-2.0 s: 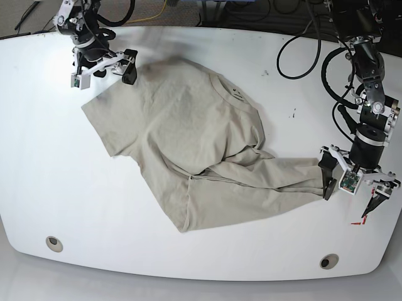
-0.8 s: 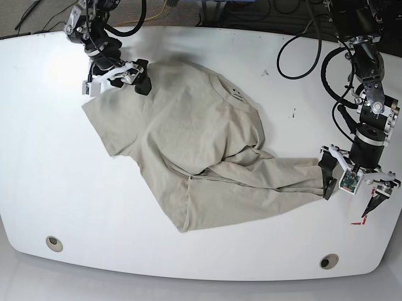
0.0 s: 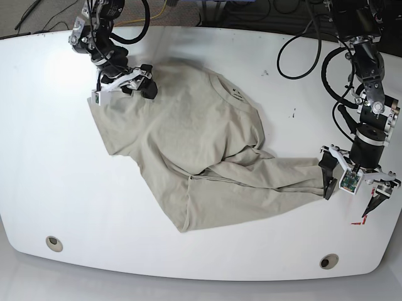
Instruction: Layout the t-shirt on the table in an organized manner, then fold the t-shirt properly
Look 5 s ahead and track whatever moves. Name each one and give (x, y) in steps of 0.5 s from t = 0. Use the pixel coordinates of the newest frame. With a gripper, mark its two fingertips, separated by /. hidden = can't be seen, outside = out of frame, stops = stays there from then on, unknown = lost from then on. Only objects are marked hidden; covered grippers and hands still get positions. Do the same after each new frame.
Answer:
beige t-shirt: (199, 147) (199, 149) (199, 151) (204, 154) (209, 157) (212, 159) stops
robot's left gripper: (361, 216)/(329, 201) (358, 205)/(327, 190) (357, 204)/(326, 188) (352, 192)/(322, 176) (338, 172)/(309, 156) (328, 173)/(298, 158) (288, 190)/(258, 170) (286, 185)/(256, 167) (328, 159)/(299, 146) (332, 148)/(305, 135) (326, 140)/(301, 125)
robot's right gripper: (153, 94)/(135, 88) (143, 87)/(142, 87) (127, 94)/(126, 94) (116, 105)/(115, 105) (110, 119)/(109, 120) (96, 137)/(95, 137) (98, 134)/(97, 134) (98, 134)/(97, 134) (98, 133)/(97, 133) stops

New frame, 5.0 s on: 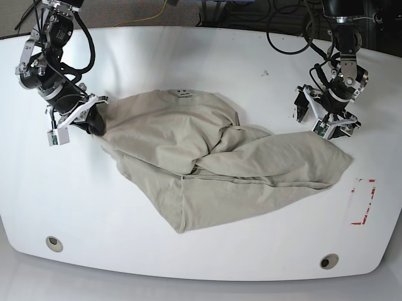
beige t-shirt: (212, 159) (212, 159) (211, 159) (210, 160) (205, 161) (184, 166) (179, 181) (178, 211) (176, 238) (175, 248) (175, 226)
robot's left gripper: (326, 140)/(301, 125) (322, 151)/(298, 137) (307, 166)/(285, 149) (294, 154)/(294, 154) (310, 167)/(310, 167) (315, 199)/(314, 198) (323, 236)/(322, 236) (329, 282)/(328, 282) outside outside (344, 267)/(343, 267)
robot's right gripper: (101, 133)/(100, 133) (101, 133)/(100, 133) (101, 133)/(100, 133) (100, 134)/(99, 134) (87, 137)/(86, 137) (63, 166)/(62, 166) (46, 201)/(45, 201) (24, 242)/(23, 243) (17, 269)/(16, 269) outside (9, 238)/(8, 238)

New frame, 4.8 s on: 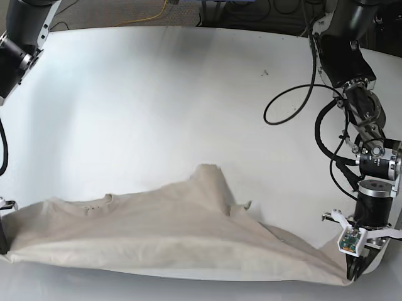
beige t-shirt: (175, 235) (177, 213) (181, 201) (183, 189) (182, 186) (183, 191) (184, 189) (184, 183) (181, 182) (168, 177) (167, 174)
robot's left gripper: (355, 281)/(354, 281) (350, 256)/(349, 255) (350, 256)/(349, 256) (344, 240)/(343, 239) (342, 235)/(341, 235) (339, 238)/(338, 237) (338, 238)/(337, 237) (333, 227)/(332, 227) (334, 224)/(329, 222) (332, 230)/(331, 230) (333, 233)/(333, 232)
robot's right gripper: (2, 252)/(0, 252) (13, 224)/(12, 225) (13, 223)/(12, 223) (26, 212)/(25, 212) (24, 208)/(23, 208) (34, 210)/(33, 210) (39, 208)/(38, 208) (45, 204)/(44, 204) (49, 206)/(48, 205) (50, 209)/(49, 209) (57, 201)/(55, 201)

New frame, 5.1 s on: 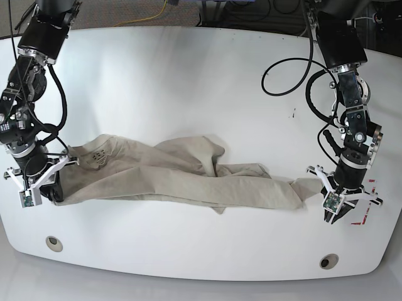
beige t-shirt: (168, 174) (164, 176) (160, 178) (158, 181) (164, 179) stops
robot's left gripper: (332, 226)/(330, 225) (332, 222)/(327, 220) (333, 224)/(328, 222) (333, 224)/(328, 222) (339, 227)/(323, 219) (346, 226)/(330, 219) (326, 204)/(310, 196) (268, 167)/(255, 155) (233, 148)/(222, 134) (230, 157)/(220, 143) (295, 188)/(280, 179)
robot's right gripper: (58, 201)/(57, 201) (52, 208)/(51, 208) (44, 220)/(43, 219) (57, 238)/(49, 236) (70, 222)/(35, 223) (118, 179)/(81, 189) (115, 169)/(80, 176) (97, 170)/(65, 172) (95, 170)/(63, 172) (96, 167)/(64, 170) (129, 156)/(96, 169)

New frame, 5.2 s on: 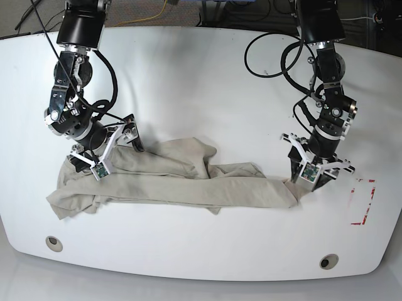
beige t-shirt: (166, 179) (166, 179) (166, 179) (166, 179) (166, 179) (166, 179) (166, 179) (165, 174) (166, 169) stops
robot's left gripper: (311, 191)/(296, 184) (360, 204)/(344, 201) (368, 203)/(352, 199) (369, 202)/(353, 198) (369, 201)/(353, 198) (369, 201)/(353, 198) (368, 201)/(352, 198) (332, 187)/(318, 180) (310, 181)/(296, 172) (317, 203)/(287, 189) (322, 203)/(286, 194)
robot's right gripper: (140, 153)/(108, 169) (173, 137)/(144, 161) (192, 134)/(167, 163) (191, 135)/(167, 163) (192, 135)/(174, 156) (183, 147)/(182, 148) (174, 152)/(173, 153) (160, 133)/(159, 133) (142, 113)/(141, 114) stops

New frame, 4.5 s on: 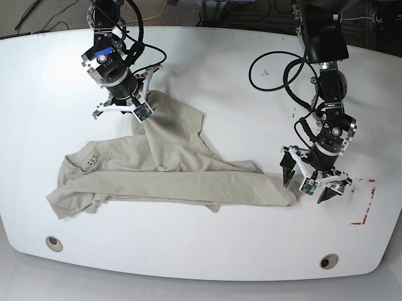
beige t-shirt: (166, 168) (166, 168) (166, 168) (166, 168) (166, 168) (166, 168) (166, 168) (163, 166) (163, 165) (171, 165) (160, 155)
robot's left gripper: (316, 203)/(288, 189) (323, 205)/(286, 196) (328, 194)/(295, 195) (314, 190)/(282, 192) (296, 197)/(263, 198) (286, 197)/(255, 197) (276, 197)/(268, 197) (277, 198)/(277, 198) (296, 212)/(295, 212) (307, 214)/(306, 213) (291, 216)/(290, 216)
robot's right gripper: (142, 114)/(141, 115) (142, 114)/(141, 115) (142, 114)/(141, 115) (142, 114)/(141, 115) (142, 114)/(142, 115) (142, 114)/(141, 115) (142, 114)/(141, 115) (130, 116)/(130, 116) (113, 119)/(113, 119) (88, 119)/(87, 119) (46, 136)/(45, 136)

